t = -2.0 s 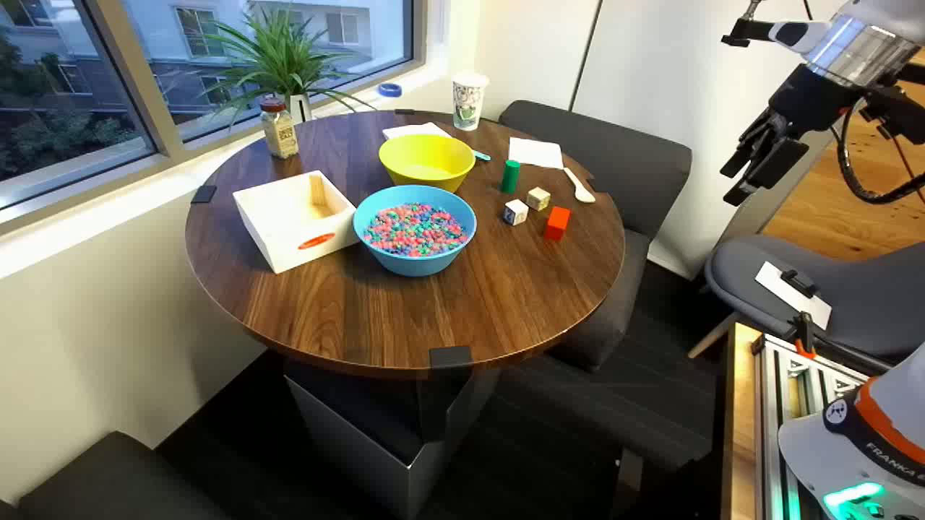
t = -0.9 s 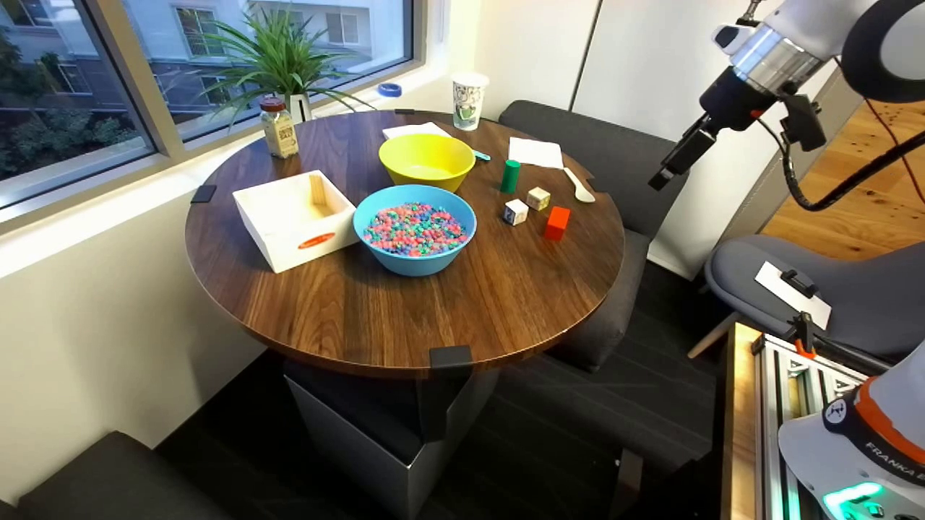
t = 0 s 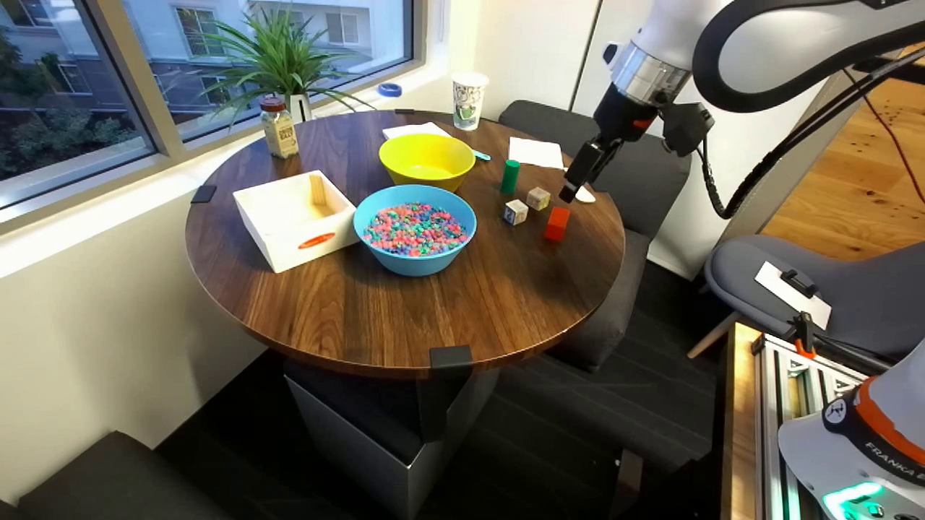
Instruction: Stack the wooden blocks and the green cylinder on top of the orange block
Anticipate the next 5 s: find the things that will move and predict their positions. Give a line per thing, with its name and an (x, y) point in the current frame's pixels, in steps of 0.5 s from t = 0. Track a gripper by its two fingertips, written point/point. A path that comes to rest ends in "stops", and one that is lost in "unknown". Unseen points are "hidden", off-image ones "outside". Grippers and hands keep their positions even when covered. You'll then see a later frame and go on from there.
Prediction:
wooden block with blue number: (515, 212) (515, 212) (515, 212) (515, 212) (513, 212) (527, 201) (554, 202) (569, 204) (574, 206) (571, 207) (566, 209)
gripper: (587, 181)/(566, 200) (557, 189)/(531, 206) (538, 194)/(511, 210) (522, 206)/(507, 215) (519, 207)/(509, 213) (532, 194)/(524, 202) (560, 195)/(555, 204) (577, 198)/(573, 207) (576, 199)/(574, 208) (574, 201)/(572, 210) (569, 202)/(567, 211)

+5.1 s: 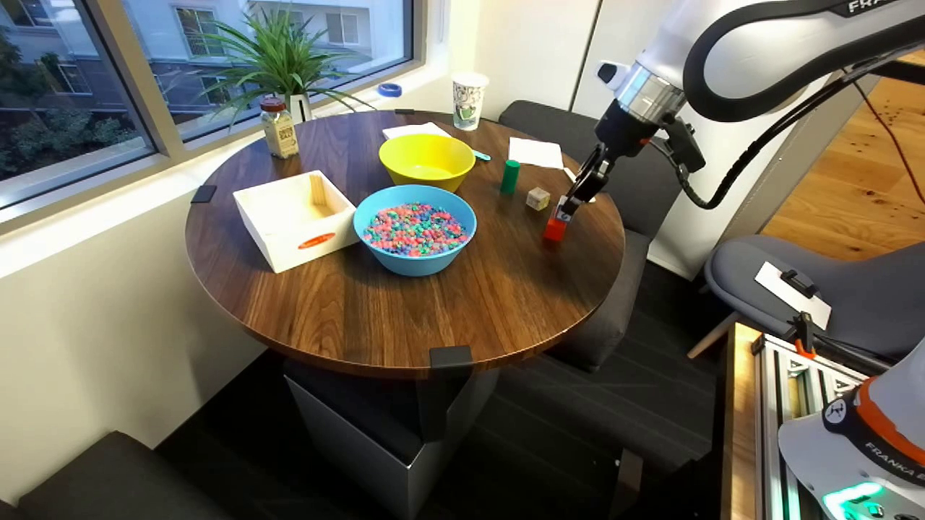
gripper: (568, 203)/(566, 212) (565, 203)/(563, 212) (563, 203)/(561, 212) (562, 203)/(561, 213) (561, 204)/(561, 213) (563, 192)/(563, 214) (564, 173)/(556, 194) (554, 177)/(538, 196) (545, 185)/(528, 200) (536, 192)/(529, 198) (538, 177)/(530, 183)

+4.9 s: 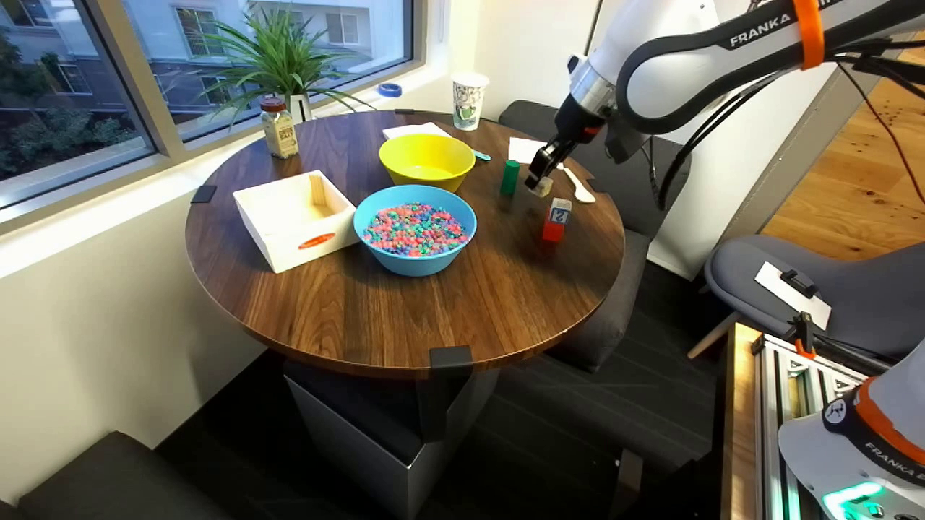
light wooden block: (541, 185) (549, 176) (559, 184) (567, 193) stops
gripper: (537, 180)/(530, 186) (543, 166)/(536, 173) (555, 177)/(551, 186) (562, 186)/(560, 197) (563, 186)/(562, 196) (562, 187)/(562, 198) (563, 188)/(562, 198) (562, 189)/(562, 199) (559, 189)/(558, 200) (557, 191)/(557, 201) (558, 177)/(556, 200)

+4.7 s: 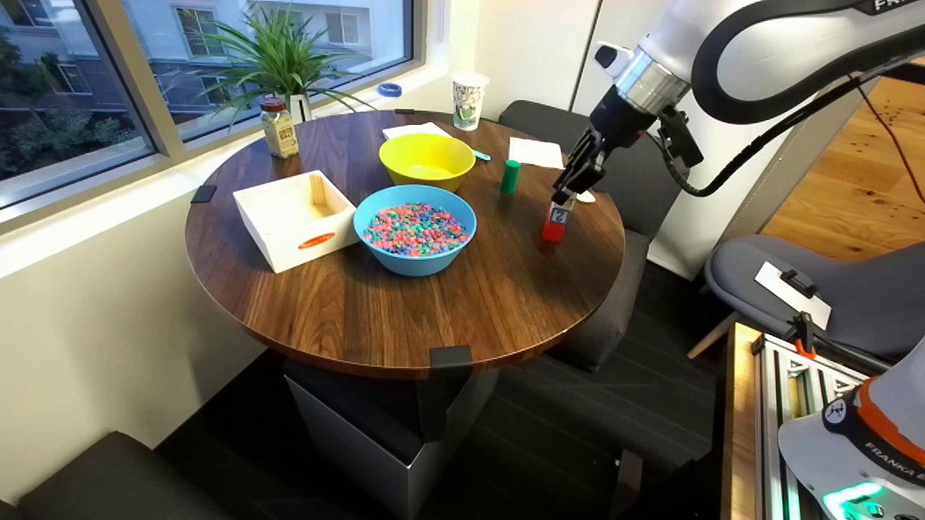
green cylinder: (510, 176) (510, 176) (510, 176) (510, 176) (510, 176) (509, 175) (513, 167) (518, 160) (550, 156) (582, 152) (591, 156)
gripper: (557, 190)/(556, 202) (558, 159)/(554, 184) (552, 141)/(536, 160) (532, 150)/(511, 165) (517, 160)/(495, 174) (513, 166)/(499, 174) (512, 167)/(504, 172) (519, 147)/(510, 152) (550, 133)/(542, 138) (585, 138)/(578, 144) (594, 141)/(586, 147)

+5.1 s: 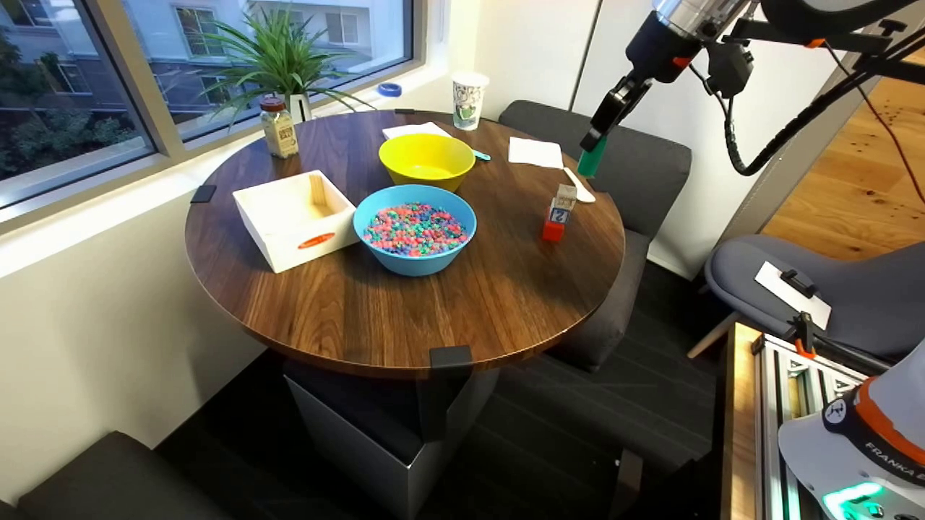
green cylinder: (591, 157) (588, 162) (584, 169) (581, 171) (579, 172) stops
gripper: (593, 142)/(586, 148) (589, 149)/(582, 156) (584, 156)/(578, 163) (581, 157)/(575, 164) (579, 160)/(573, 166) (579, 160)/(572, 167) stops

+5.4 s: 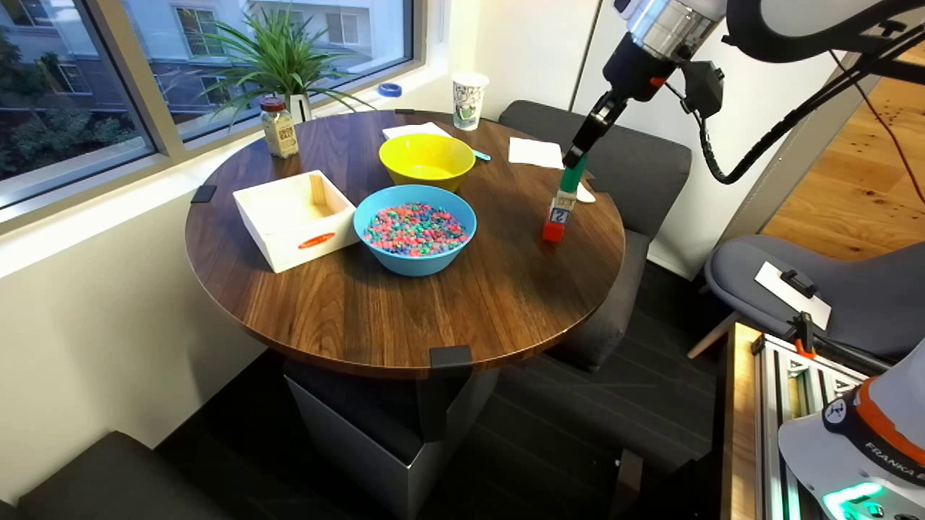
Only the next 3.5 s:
gripper: (574, 158)/(568, 165) (574, 158)/(568, 165) (574, 156)/(568, 163) (575, 157)/(569, 164) (575, 158)/(569, 165) (576, 158)/(569, 166) (584, 148)/(568, 166) (584, 118)/(566, 137)

